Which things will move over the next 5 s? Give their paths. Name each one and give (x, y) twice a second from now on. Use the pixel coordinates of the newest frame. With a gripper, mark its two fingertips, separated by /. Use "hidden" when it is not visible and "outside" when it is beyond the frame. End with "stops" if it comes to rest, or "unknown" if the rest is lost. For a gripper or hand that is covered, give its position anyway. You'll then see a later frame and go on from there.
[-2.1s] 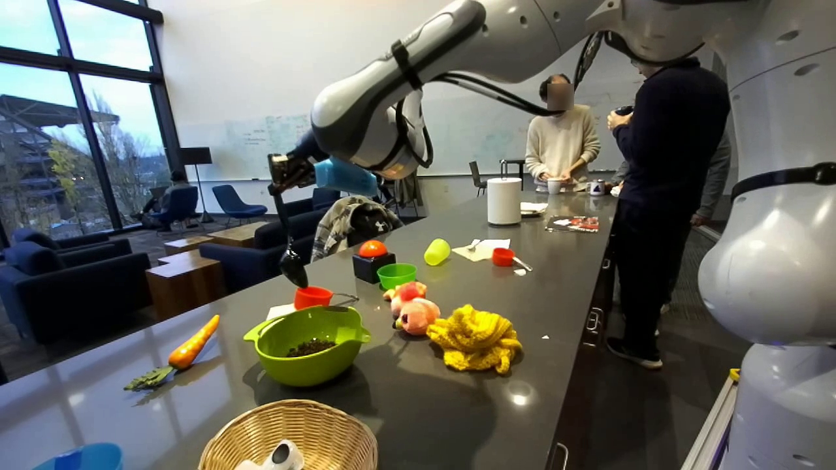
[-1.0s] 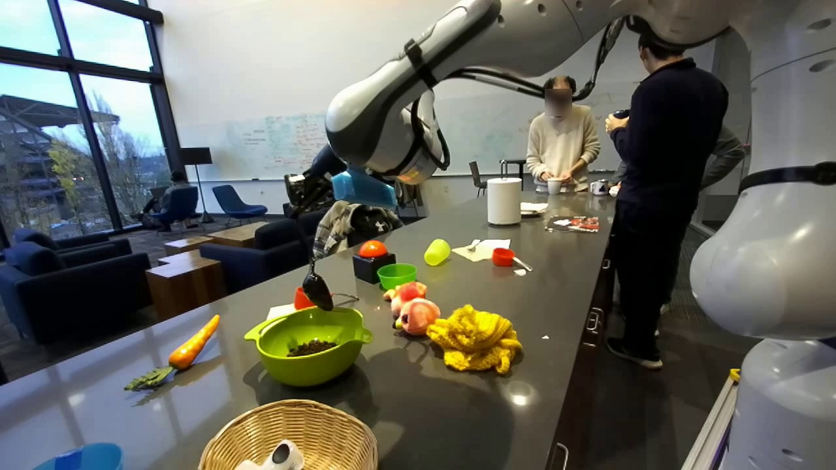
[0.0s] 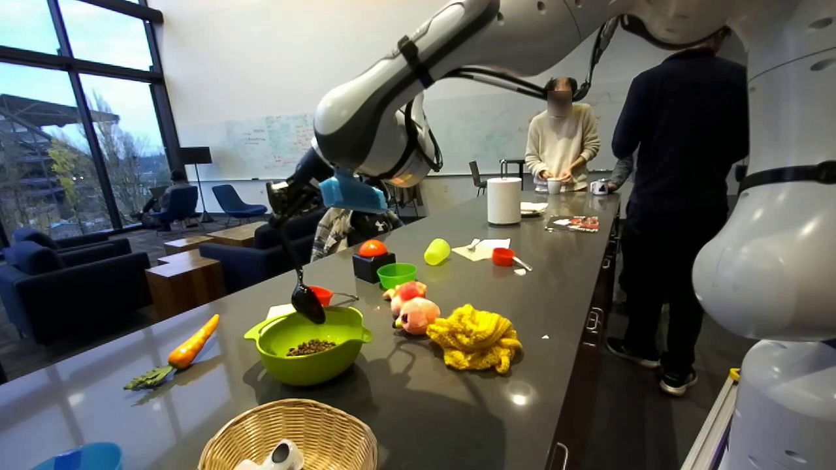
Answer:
black serving spoon: (297, 266) (291, 282) (288, 295) (288, 303) (286, 308) (284, 312) (283, 313) (285, 310) (289, 307) (296, 304) (302, 302)
gripper: (275, 226)/(273, 226) (266, 243)/(265, 243) (263, 256)/(261, 256) (265, 267)/(263, 267) (270, 277)/(268, 277) (257, 282)/(255, 282) (260, 284)/(259, 284) (269, 283)/(267, 283) (270, 271)/(269, 271) (271, 269)/(269, 269) (285, 264)/(284, 264)

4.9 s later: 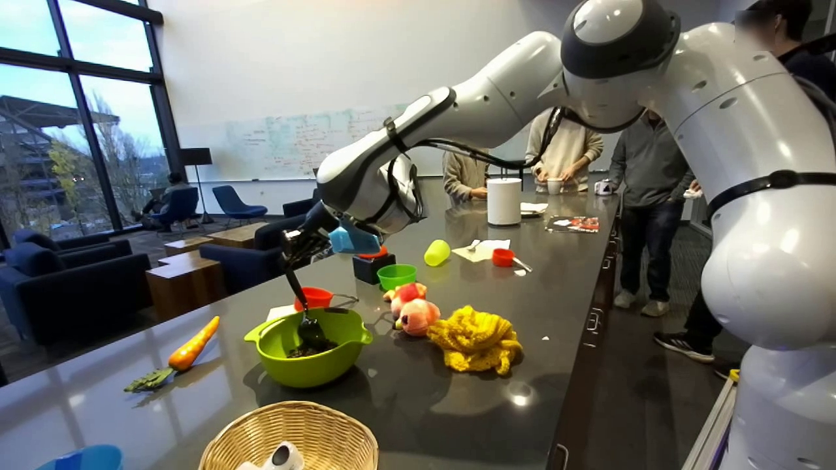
black serving spoon: (302, 302) (305, 306) (308, 309) (304, 316) (288, 325) (283, 323) (277, 322) (280, 318) (283, 305) (292, 296) (290, 292)
gripper: (283, 265)/(281, 265) (293, 270)/(292, 270) (297, 279)/(296, 279) (286, 285)/(285, 285) (261, 295)/(260, 295) (255, 294)/(253, 294) (249, 289)/(247, 289) (253, 292)/(251, 292) (256, 273)/(255, 273) (267, 260)/(265, 261) (276, 253)/(275, 253)

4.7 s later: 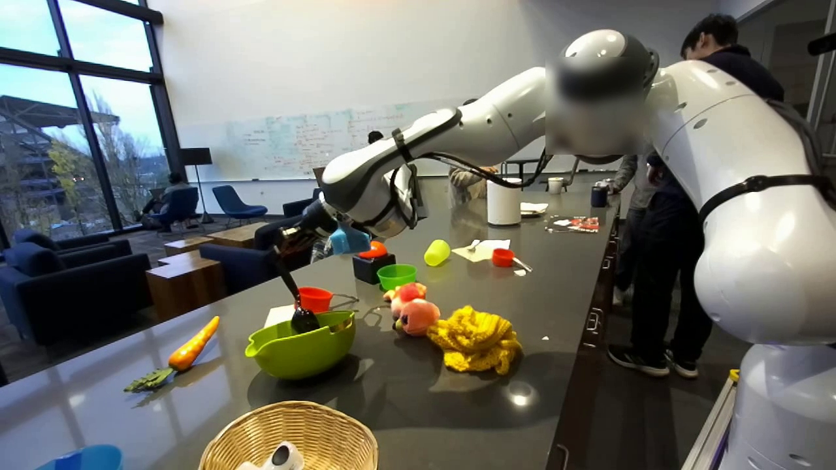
black serving spoon: (295, 294) (287, 292) (278, 290) (284, 301) (290, 310) (296, 312) (299, 309) (290, 312) (280, 315) (288, 314) (298, 312)
gripper: (273, 257)/(272, 258) (271, 250)/(270, 250) (255, 250)/(254, 250) (261, 264)/(260, 265) (269, 278)/(267, 278) (276, 280)/(275, 280) (282, 277)/(281, 277) (275, 269)/(274, 270) (257, 279)/(256, 279) (271, 282)/(270, 282) (294, 284)/(292, 284)

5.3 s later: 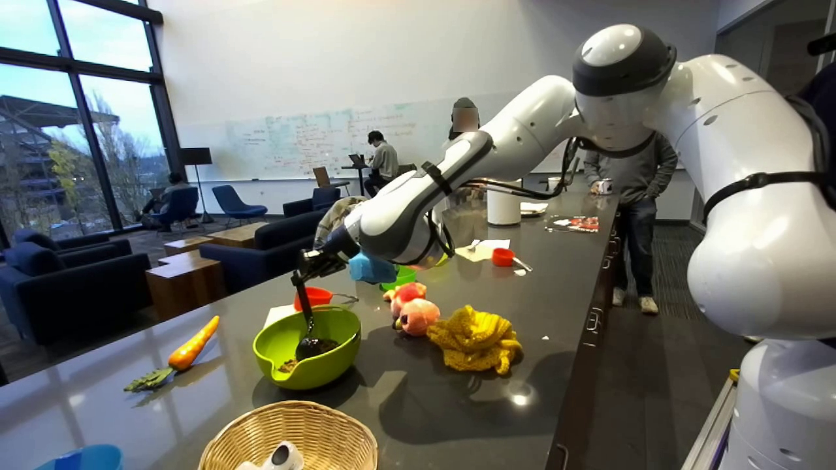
black serving spoon: (306, 311) (312, 303) (306, 302) (291, 309) (288, 315) (308, 316) (318, 311) (307, 308) (296, 305) (284, 308) (280, 318)
gripper: (296, 283)/(295, 283) (301, 269)/(300, 268) (293, 266)/(292, 266) (269, 275)/(267, 275) (263, 284)/(262, 284) (295, 283)/(294, 283) (309, 280)/(307, 280) (313, 272)/(311, 272) (292, 267)/(290, 267) (259, 276)/(257, 276) (254, 288)/(253, 288)

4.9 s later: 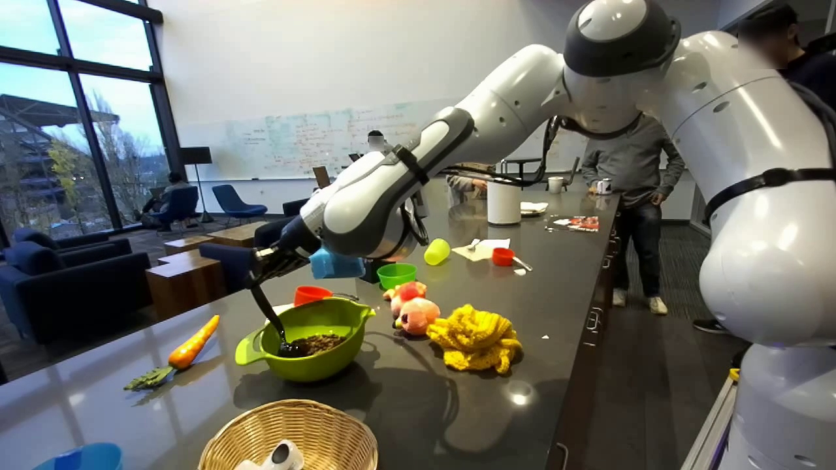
black serving spoon: (273, 319) (299, 317) (304, 311) (284, 305) (268, 307) (273, 312) (276, 316) (260, 320) (266, 317) (273, 315) (281, 312)
green mixing bowl with beans: (308, 339) (296, 348) (288, 352) (276, 359) stops
gripper: (250, 286)/(248, 286) (280, 284)/(279, 284) (292, 278)/(291, 278) (263, 268)/(262, 267) (242, 270)/(240, 270) (233, 283)/(232, 283) (263, 284)/(262, 284) (239, 283)/(237, 284) (207, 285)/(206, 285) (229, 297)/(227, 297) (261, 280)/(260, 280)

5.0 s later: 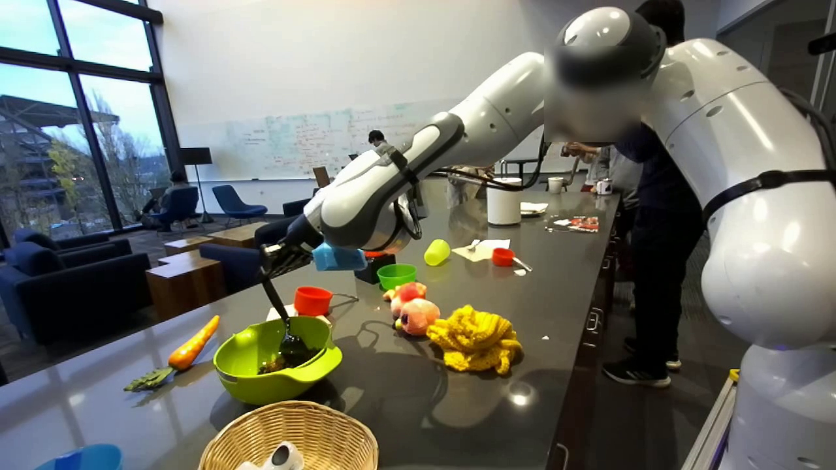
black serving spoon: (281, 312) (271, 307) (250, 319) (245, 326) (256, 327) (279, 322) (272, 318) (258, 318) (242, 324) (242, 327) (260, 315)
gripper: (261, 280)/(260, 280) (252, 269)/(250, 269) (225, 284)/(223, 284) (220, 295)/(219, 295) (238, 298)/(236, 298) (265, 291)/(264, 291) (252, 287)/(251, 287) (238, 285)/(237, 285) (217, 291)/(215, 291) (215, 295)/(213, 295) (234, 280)/(233, 280)

